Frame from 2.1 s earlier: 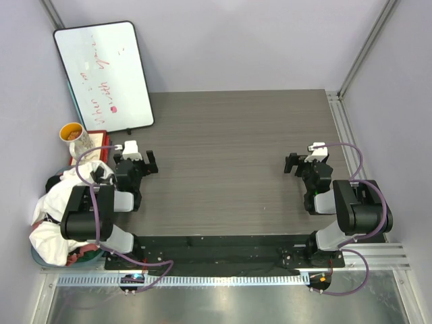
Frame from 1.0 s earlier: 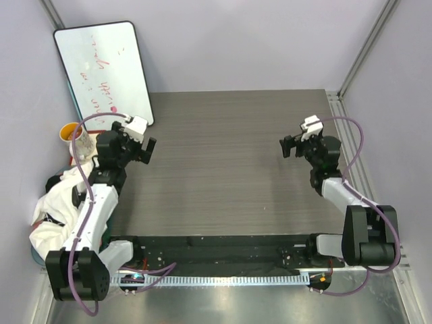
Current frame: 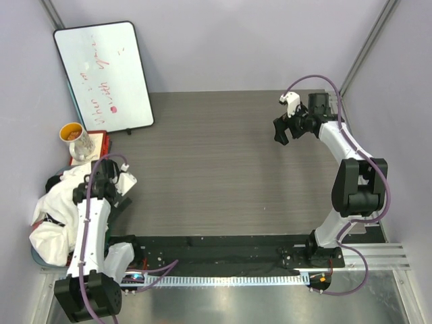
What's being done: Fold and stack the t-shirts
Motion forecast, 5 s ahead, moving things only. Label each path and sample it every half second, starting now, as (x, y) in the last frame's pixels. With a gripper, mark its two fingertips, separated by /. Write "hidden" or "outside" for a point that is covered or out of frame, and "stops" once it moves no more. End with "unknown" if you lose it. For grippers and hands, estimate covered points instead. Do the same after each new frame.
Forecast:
white t-shirt with robot arm print: (71, 209) (74, 199) (83, 184) (127, 155) (181, 137) (228, 129) (233, 129) (233, 129) (233, 129) (228, 126) (229, 126)
robot's left gripper: (85, 201)/(105, 217) (94, 192)/(94, 192) (88, 156)/(88, 156) (81, 106)/(81, 106) (179, 106)/(179, 106) (196, 81)/(212, 100) (183, 107)/(196, 127) (195, 133)/(202, 153) (197, 145)/(197, 145) (197, 119)/(197, 119) (194, 121)/(194, 121)
robot's right gripper: (276, 138)/(291, 126) (276, 140)/(291, 127) (272, 142)/(286, 128) (270, 138)/(283, 124) (278, 107)/(299, 100) (279, 102)/(301, 95) (262, 125)/(277, 116) (268, 142)/(279, 128) (271, 148)/(281, 132) (266, 153)/(274, 136) (271, 134)/(271, 134)

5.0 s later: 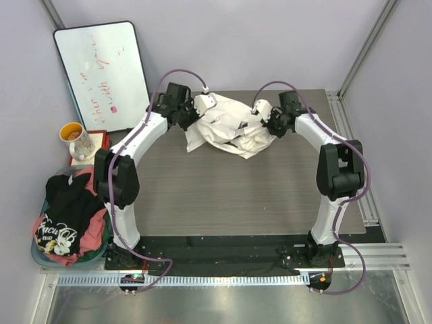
white t-shirt with robot arm print: (229, 126) (232, 111) (227, 114) (233, 107) (231, 141) (226, 141) (222, 141) stops
robot's left gripper: (193, 120)/(193, 120) (166, 88)/(166, 88) (159, 103)/(159, 103) (154, 95)/(154, 95) (161, 133)/(161, 133) (155, 133)/(155, 133) (134, 120)/(145, 139) (168, 128)/(176, 149) (196, 145)/(200, 164) (206, 151)/(209, 169) (207, 157)/(207, 158)
robot's right gripper: (272, 131)/(272, 131) (297, 78)/(297, 78) (293, 78)/(293, 78) (295, 65)/(295, 65) (288, 113)/(288, 113) (274, 125)/(275, 124) (275, 116)/(285, 97) (283, 146)/(292, 127) (284, 150)/(292, 132) (286, 149)/(293, 131) (288, 146)/(296, 129)

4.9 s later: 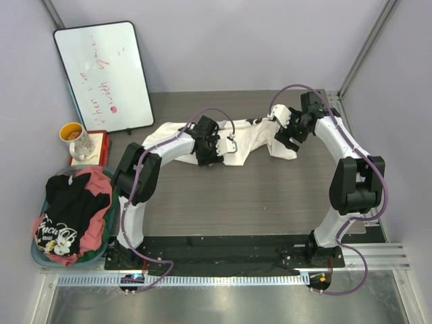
white t-shirt with robot arm print: (221, 141) (219, 139) (213, 138) (211, 138) (215, 139) (219, 137) (225, 128) (233, 105) (237, 110) (233, 129) (223, 146)
robot's left gripper: (207, 152)/(209, 163) (199, 149)/(199, 149) (190, 121)/(190, 121) (188, 122)/(188, 122) (177, 131)/(177, 131) (174, 130)/(174, 130) (176, 119)/(176, 119) (172, 81)/(172, 81) (162, 95)/(162, 95) (171, 130)/(171, 130) (168, 132)/(168, 132)
robot's right gripper: (287, 147)/(295, 129) (291, 153)/(298, 136) (281, 163)/(287, 148) (265, 164)/(268, 152) (275, 154)/(275, 154) (287, 142)/(287, 142) (299, 111)/(299, 111) (314, 81)/(314, 81) (336, 68)/(336, 68) (316, 85)/(316, 85) (299, 117)/(299, 117)

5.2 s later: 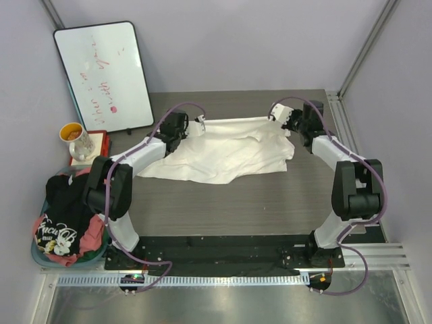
robot's left gripper: (165, 127)/(165, 127) (164, 128)/(164, 128) (156, 119)/(164, 138) (161, 140)/(164, 152) (164, 146)/(165, 155) (165, 149)/(167, 158) (166, 153)/(166, 153) (166, 143)/(166, 143) (165, 139)/(165, 139) stops
robot's right gripper: (294, 115)/(294, 115) (287, 92)/(287, 92) (283, 94)/(293, 79) (302, 103)/(313, 87) (301, 107)/(311, 92) (301, 108)/(311, 92) (301, 107)/(311, 92) (304, 115)/(314, 98) (297, 140)/(301, 123) (292, 140)/(294, 126) (287, 131)/(287, 128)

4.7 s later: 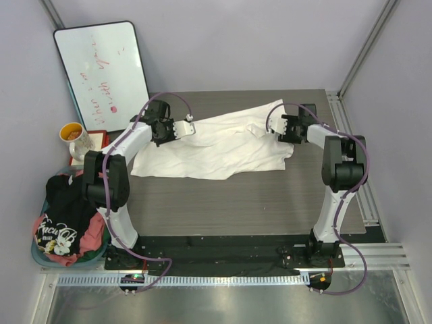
white t-shirt with robot arm print: (217, 146) (217, 146) (217, 142) (233, 109) (250, 78) (260, 108) (244, 84) (257, 62) (245, 124) (240, 156) (240, 161)
robot's left gripper: (165, 139)/(165, 139) (164, 139)/(164, 139) (158, 101)/(158, 101) (155, 43)/(155, 43) (131, 50)/(131, 50) (130, 43)/(130, 43) (146, 22)/(146, 22) (138, 12)/(138, 12) (168, 164)/(168, 164) (162, 190)/(162, 190) (160, 189)/(157, 194)
robot's right gripper: (291, 137)/(293, 123) (285, 129)/(285, 129) (299, 93)/(299, 93) (359, 4)/(359, 4) outside outside (392, 2)/(392, 2) outside (336, 129)/(336, 129) (327, 175)/(327, 175) (329, 194)/(325, 178)

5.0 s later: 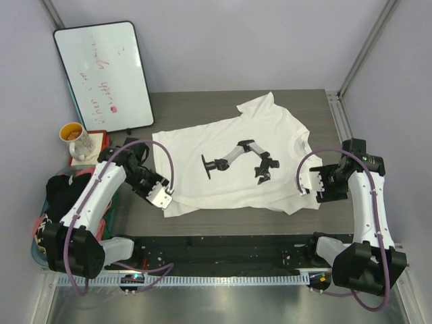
white t-shirt with robot arm print: (240, 161) (240, 161) (240, 161) (240, 160) (242, 159) (246, 153) (249, 148) stops
robot's left gripper: (161, 186)/(155, 195) (160, 171)/(159, 173) (159, 141)/(159, 141) (160, 139)/(160, 139) (164, 136)/(164, 136) (171, 131)/(171, 131) (179, 117)/(179, 117) (173, 103)/(175, 118) (162, 109)/(164, 127) (165, 145)/(164, 160) (167, 147)/(166, 162)
robot's right gripper: (329, 194)/(325, 177) (321, 146)/(321, 145) (307, 110)/(307, 110) (282, 114)/(282, 114) (292, 112)/(292, 112) (302, 109)/(302, 109) (307, 108)/(307, 108) (306, 112)/(317, 102) (313, 150)/(318, 132) (321, 188)/(321, 169) (320, 201)/(319, 184)

